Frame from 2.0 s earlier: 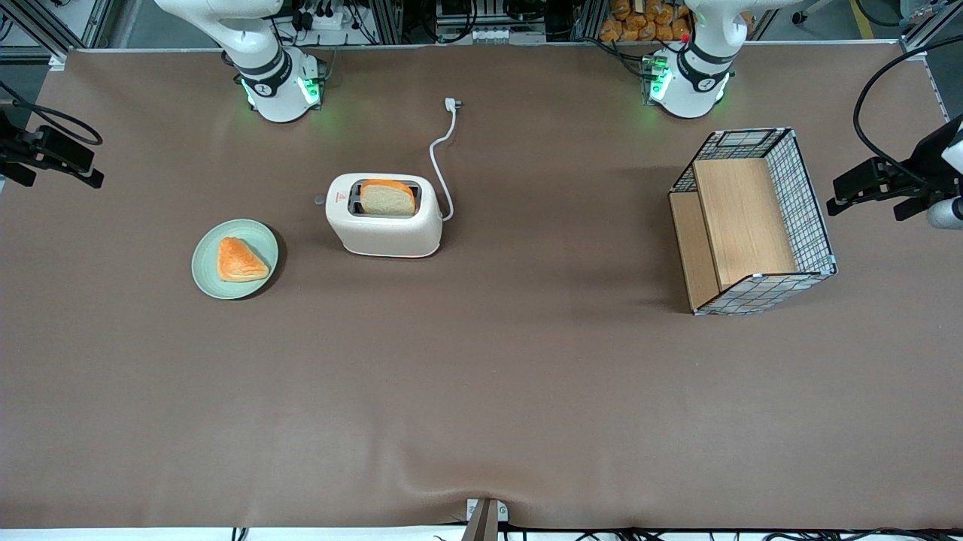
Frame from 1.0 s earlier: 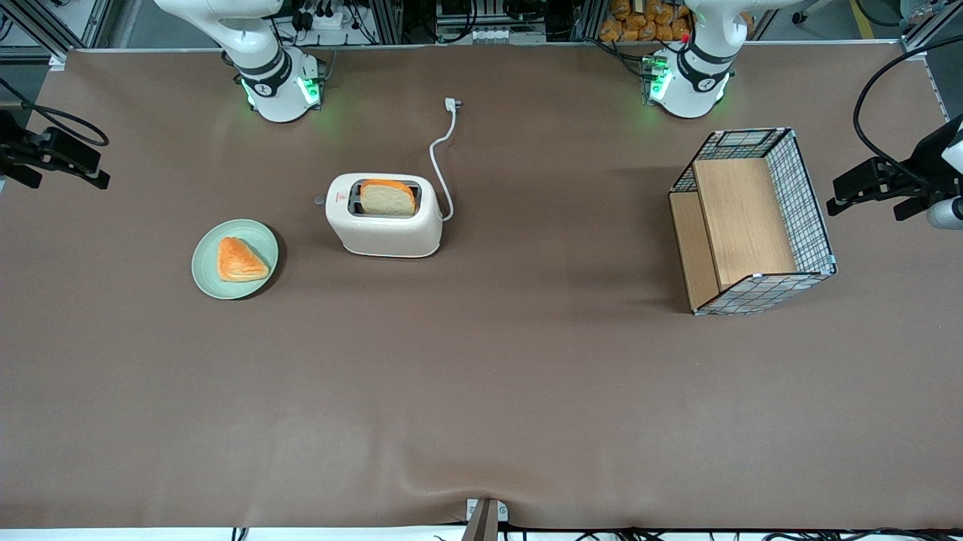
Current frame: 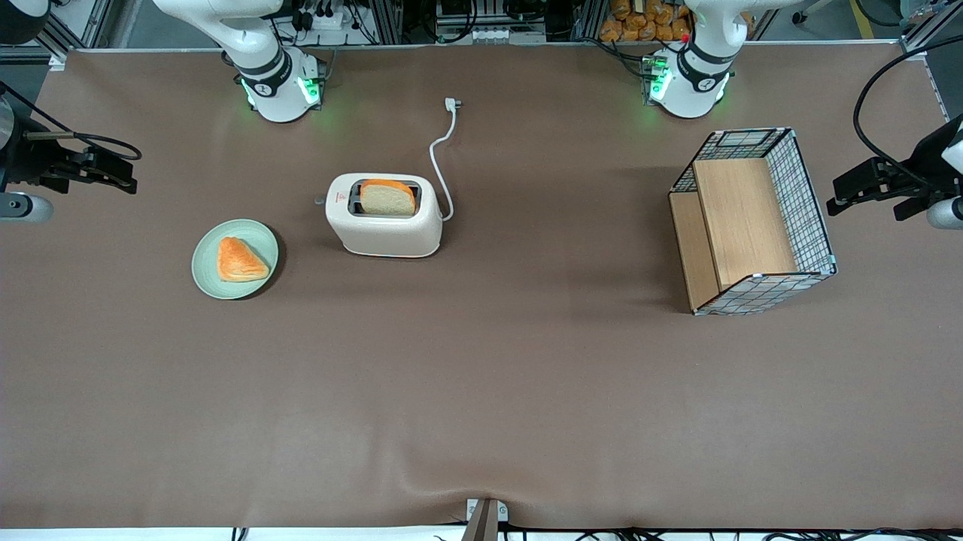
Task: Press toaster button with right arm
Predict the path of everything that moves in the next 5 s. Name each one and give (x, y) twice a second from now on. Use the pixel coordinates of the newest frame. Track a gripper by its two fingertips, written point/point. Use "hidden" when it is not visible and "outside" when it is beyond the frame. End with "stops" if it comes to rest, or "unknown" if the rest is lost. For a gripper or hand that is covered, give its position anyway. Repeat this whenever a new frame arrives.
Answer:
gripper: (71, 187)/(134, 187) (153, 189)/(167, 188) (216, 192)/(216, 192) (248, 186)/(249, 186) (288, 192)/(288, 192) (302, 190)/(302, 190) (316, 195)/(316, 195) (317, 196)/(317, 196) (319, 200)/(319, 200) stops

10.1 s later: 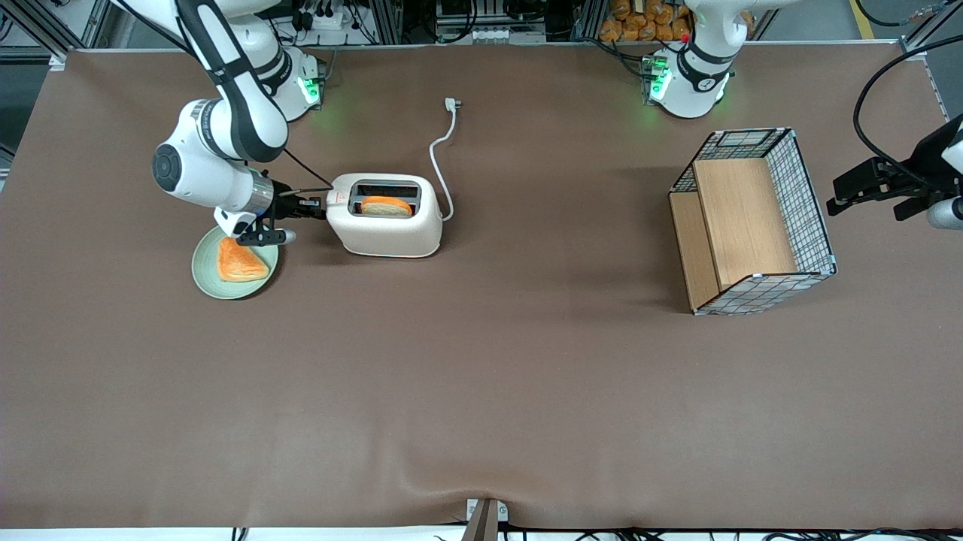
gripper: (323, 216)/(323, 216) (299, 221)/(302, 221) (226, 230)/(256, 224) (106, 229)/(148, 220) (41, 224)/(93, 213) (5, 184)/(61, 182) (22, 173)/(81, 172) (11, 175)/(74, 174) stops

